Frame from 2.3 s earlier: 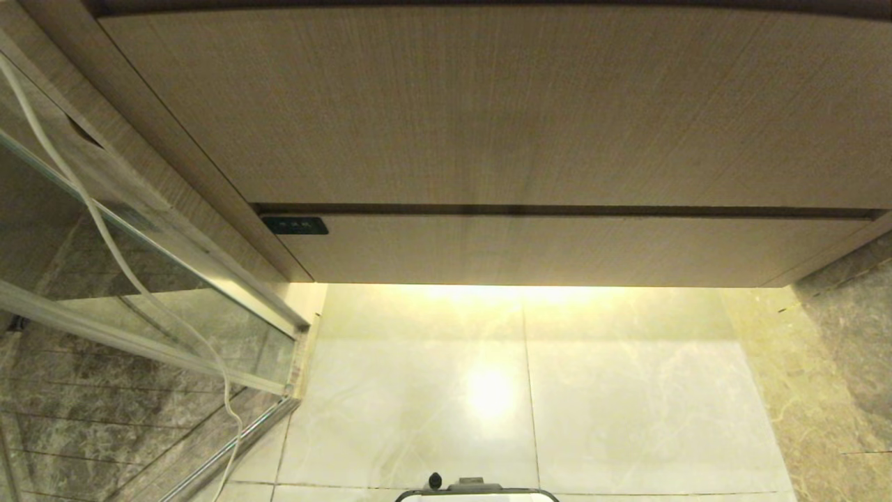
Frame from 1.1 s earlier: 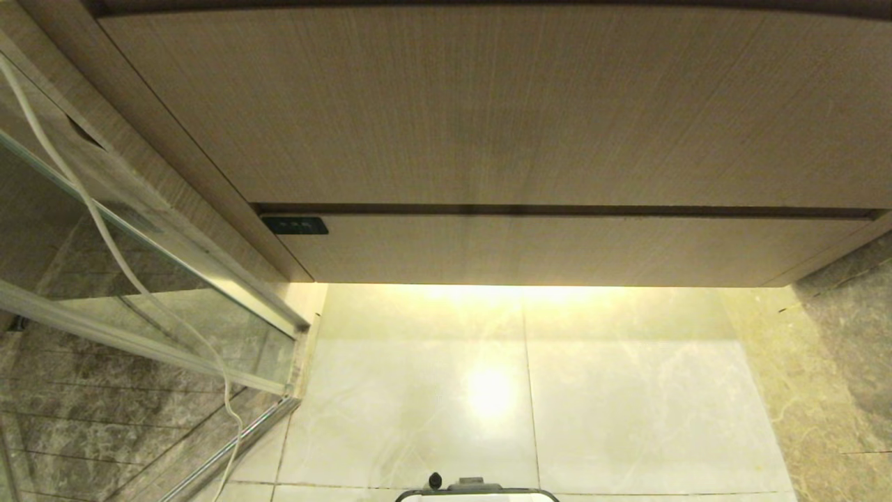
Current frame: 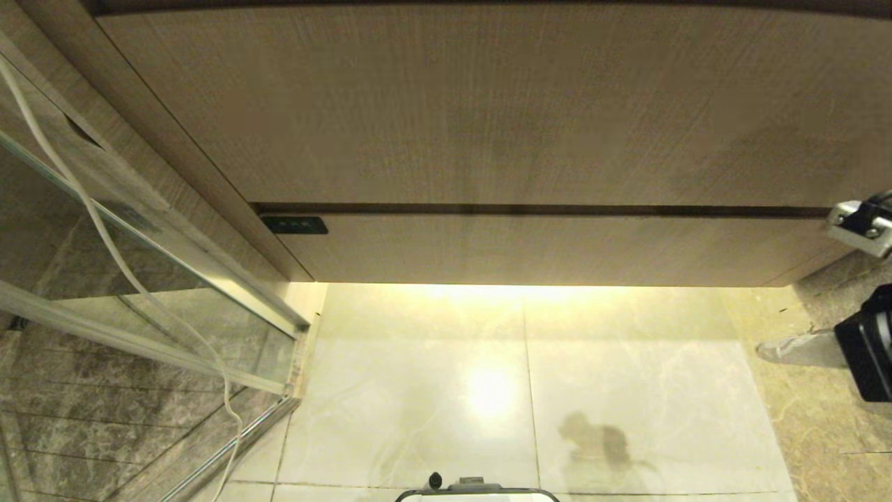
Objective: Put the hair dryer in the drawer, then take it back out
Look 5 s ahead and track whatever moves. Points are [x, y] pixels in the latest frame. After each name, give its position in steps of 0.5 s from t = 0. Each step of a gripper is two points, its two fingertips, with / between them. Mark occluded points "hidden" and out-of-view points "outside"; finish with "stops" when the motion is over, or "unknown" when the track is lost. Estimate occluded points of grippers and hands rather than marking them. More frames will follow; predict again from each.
light wooden drawer: [555, 248] [555, 248] [555, 248] [555, 248] [555, 248] [555, 248] [555, 248] [555, 248] [555, 248] [555, 254] [555, 268]
robot's right gripper: [759, 358]/[763, 355] [686, 385]/[700, 338] [630, 332]/[650, 270] [606, 294]/[631, 232] [605, 288]/[631, 227] [601, 276]/[629, 215] [597, 270]/[625, 212] [598, 264]/[626, 208] [601, 276]/[627, 222] [610, 300]/[633, 245] [617, 318]/[637, 262]

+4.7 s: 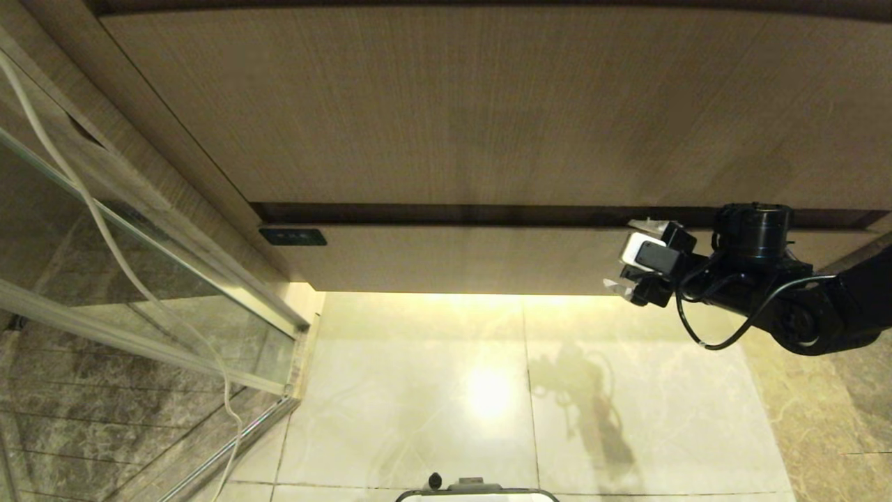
light wooden drawer: [555, 257] [555, 274] [555, 278] [555, 290] [555, 285] [555, 290] [555, 299] [556, 311] [556, 322] [557, 334] [557, 344]
robot's right gripper: [613, 307]/[635, 252] [616, 315]/[638, 259] [626, 328]/[647, 269] [643, 324]/[669, 263] [677, 363]/[704, 293] [721, 342]/[741, 308] [820, 343]/[822, 342] outside outside outside outside

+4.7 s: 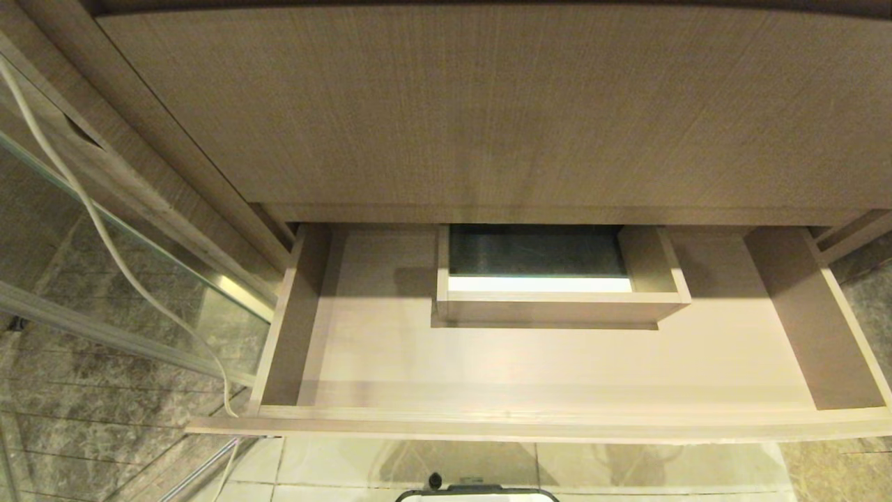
light wooden drawer: [557, 340] [557, 347] [557, 349] [557, 350] [557, 350] [557, 350] [557, 350] [557, 351] [555, 355] [549, 361] [544, 369]

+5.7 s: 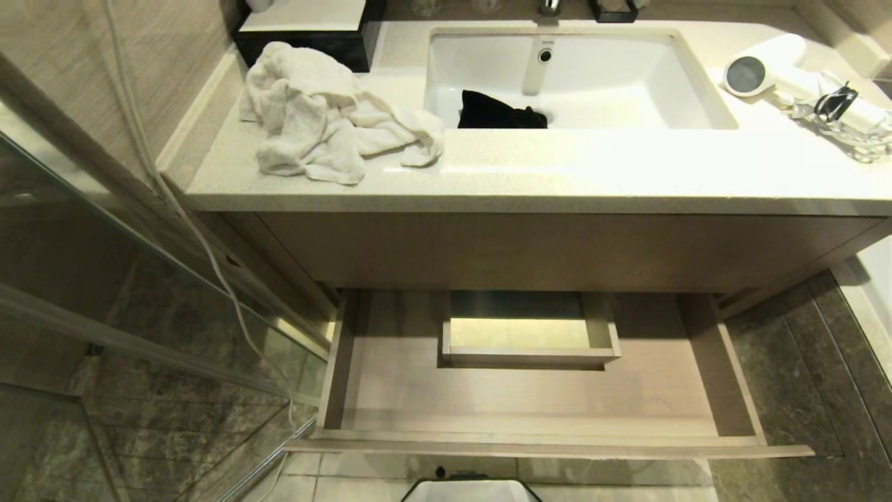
light wooden drawer: [538, 376] [537, 379] [537, 379] [537, 379] [537, 379] [537, 379] [537, 379] [537, 383] [538, 398] [540, 422] [541, 433]
white hair dryer: [804, 91] [792, 105] [792, 105] [792, 105] [792, 105] [792, 105] [792, 105] [792, 109] [806, 120] [828, 144] [838, 158]

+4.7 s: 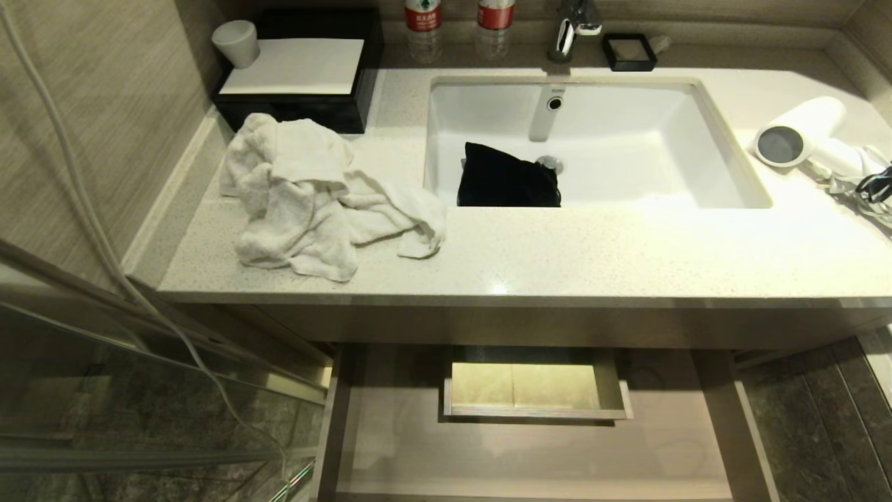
light wooden drawer: [541, 432] [541, 434] [541, 434] [541, 434] [542, 443] [543, 459] [544, 461] [546, 474] stops
white hair dryer: [838, 156] [838, 159] [838, 159] [838, 159] [847, 176] [866, 206] [867, 210] [876, 226] stops

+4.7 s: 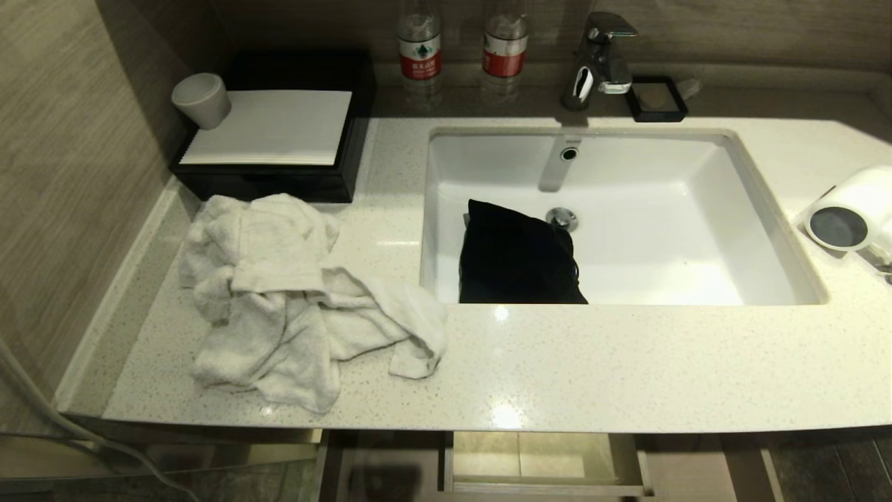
robot's right gripper: outside outside outside outside outside outside outside [869, 270]/outside [870, 279]/outside [869, 282]/outside [881, 280]/outside

